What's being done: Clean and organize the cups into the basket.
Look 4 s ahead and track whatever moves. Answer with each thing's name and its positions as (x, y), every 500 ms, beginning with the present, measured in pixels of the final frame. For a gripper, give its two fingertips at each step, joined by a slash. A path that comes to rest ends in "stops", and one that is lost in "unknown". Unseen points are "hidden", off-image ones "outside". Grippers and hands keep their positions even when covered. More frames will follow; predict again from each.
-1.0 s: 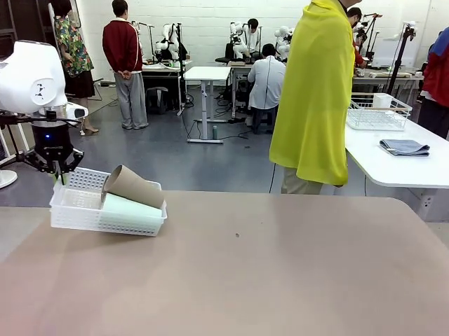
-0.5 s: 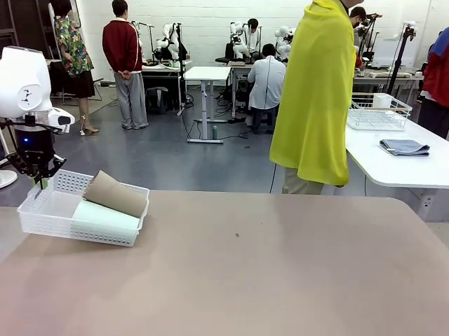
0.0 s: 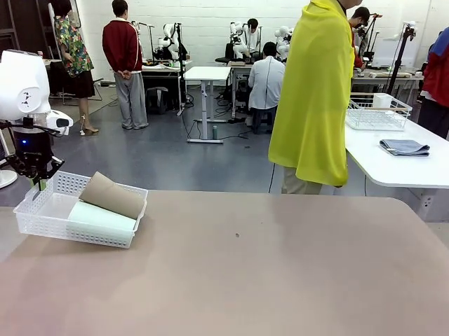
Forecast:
white plastic basket: (81, 210) (80, 216) (79, 221) stops
brown cup: (112, 196) (106, 200) (101, 203) stops
mint green cup: (100, 222) (94, 226) (89, 229) stops
robot's left gripper: (43, 188)/(36, 187) (52, 187)/(34, 185) (59, 184)/(27, 180) (69, 179)/(34, 179) (70, 182)/(34, 187) (70, 181)/(33, 187) (58, 157)/(40, 180) outside outside

